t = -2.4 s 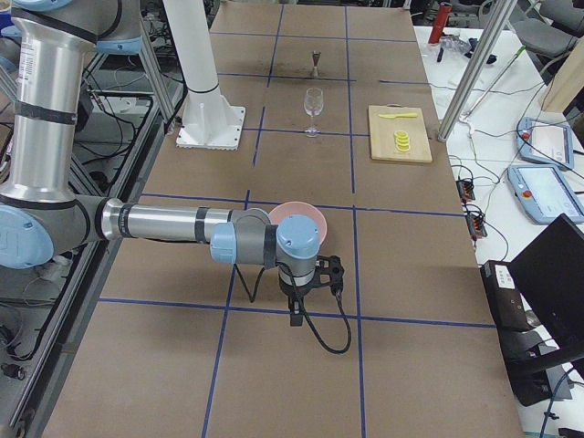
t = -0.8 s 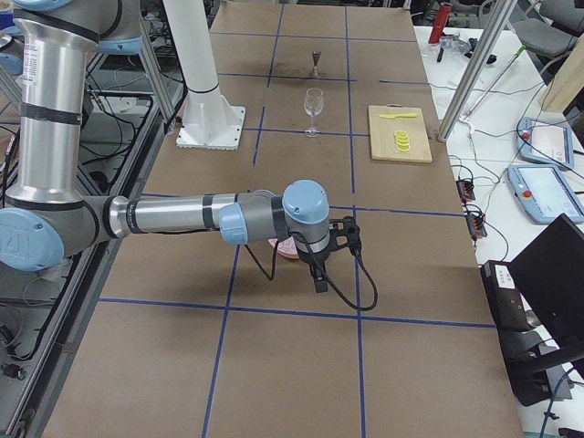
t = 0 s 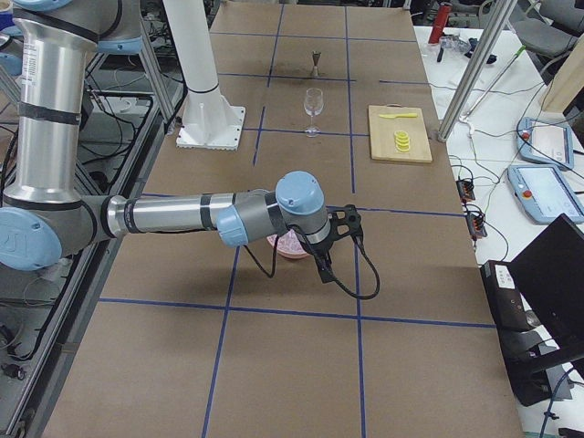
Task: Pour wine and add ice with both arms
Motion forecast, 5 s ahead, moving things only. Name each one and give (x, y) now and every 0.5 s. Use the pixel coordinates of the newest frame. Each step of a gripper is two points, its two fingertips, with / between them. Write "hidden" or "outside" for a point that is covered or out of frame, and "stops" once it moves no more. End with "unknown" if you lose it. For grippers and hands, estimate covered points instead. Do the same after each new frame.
robot's left gripper: outside outside/(341, 3) (343, 15)/(334, 21) (334, 25)/(326, 32) (325, 41)/(321, 49) (323, 51)/(319, 59) (322, 59)/(318, 68) (320, 66)/(317, 75) (320, 71)/(318, 76) stops
robot's right gripper: (322, 246)/(329, 276) (329, 233)/(338, 262) (325, 229)/(336, 258) (322, 231)/(333, 260) stops

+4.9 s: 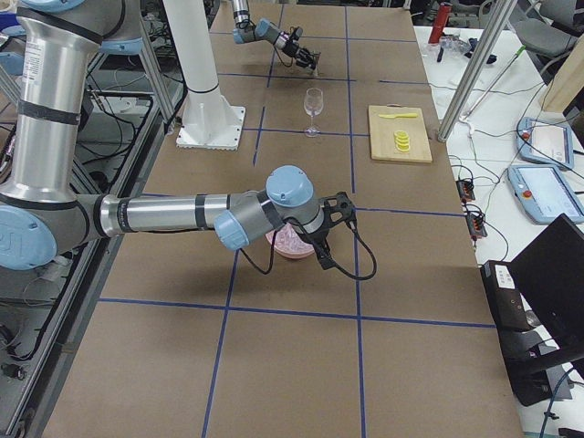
steel jigger: (316, 64) (316, 64) (316, 64) (316, 63) (317, 63) (320, 60) (323, 57) (327, 54) (335, 57) (342, 61) (338, 65)
robot's left gripper: (318, 73)/(317, 77) (318, 73)/(317, 77) (318, 73)/(317, 77) (318, 74)/(317, 76) (319, 73)/(318, 75) (320, 69)/(319, 71) (323, 66)/(322, 68) (330, 63)/(328, 66) (337, 65)/(335, 67) (344, 70)/(342, 73) (345, 73)/(343, 76)

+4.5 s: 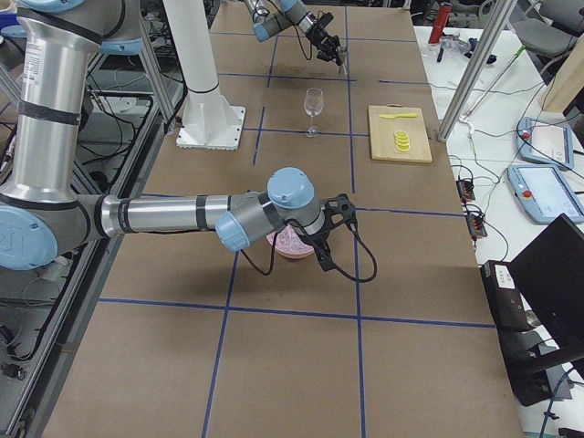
steel jigger: (342, 61) (338, 65) (334, 68) (332, 71) (331, 71) (331, 71) (332, 71) (332, 70) (332, 70) (331, 70) (328, 74)
robot's left gripper: (344, 71)/(342, 73) (344, 74)/(342, 76) (337, 77)/(335, 80) (335, 78)/(332, 81) (334, 78)/(331, 82) (335, 79)/(333, 82) (335, 77)/(333, 80) (332, 78)/(331, 81) (332, 77)/(331, 81) (333, 73)/(331, 77) (330, 79)/(328, 83)

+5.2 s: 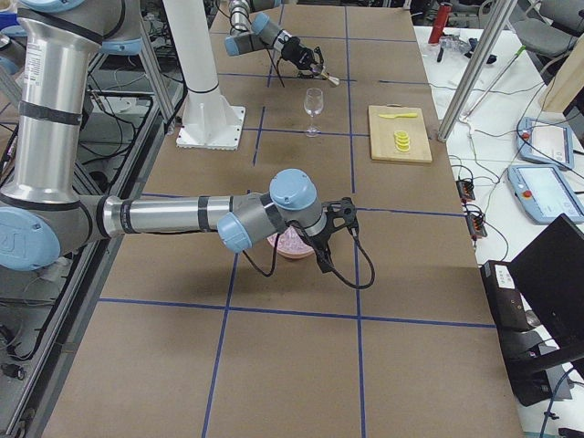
steel jigger: (327, 76) (327, 67) (326, 60) (322, 55) (317, 51) (316, 54) (314, 57) (314, 59) (313, 60) stops
robot's left gripper: (330, 83)/(327, 86) (331, 76)/(328, 79) (330, 68)/(328, 71) (323, 57)/(321, 59) (320, 61)/(318, 63) (315, 67)/(314, 68) (315, 68)/(314, 69) (314, 70)/(313, 71) stops

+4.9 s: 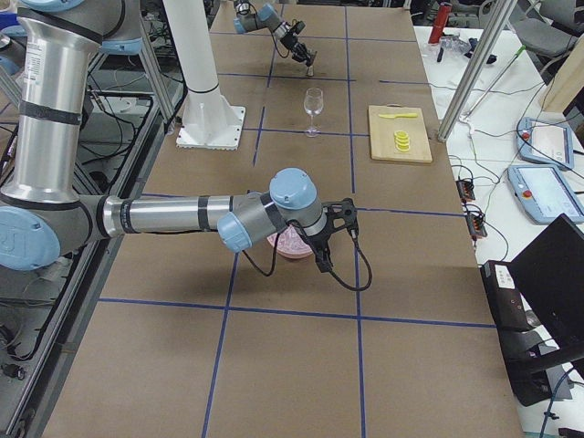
robot's left gripper: (312, 73)/(311, 75) (312, 73)/(310, 76) (316, 62)/(311, 70) (322, 49)/(318, 56) (327, 44)/(321, 52) (347, 22)/(338, 34) outside outside/(331, 2) (319, 1)/(318, 8) stops
robot's right gripper: (325, 236)/(330, 266) (325, 236)/(330, 266) (325, 236)/(330, 266) (325, 235)/(330, 266) (326, 234)/(331, 265) (326, 234)/(332, 264) (327, 233)/(333, 263) (327, 233)/(332, 263) (324, 227)/(331, 256) (318, 205)/(323, 232) (308, 206)/(311, 229)

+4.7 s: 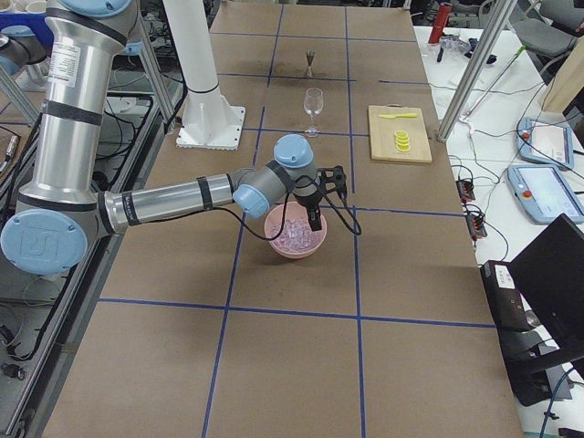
clear ice cube: (298, 244) (298, 244) (298, 244) (298, 244) (300, 234) (302, 224) (303, 214) (308, 165) (313, 109) (311, 97) (310, 91)
robot's right gripper: (316, 203)/(320, 228) (304, 208)/(307, 229) (297, 216)/(301, 234) (294, 225)/(299, 242) (292, 226)/(296, 241) (294, 227)/(296, 234) (301, 204)/(303, 210) (314, 156)/(316, 162) (312, 106)/(313, 111) (311, 87)/(311, 92) (309, 87)/(310, 92)

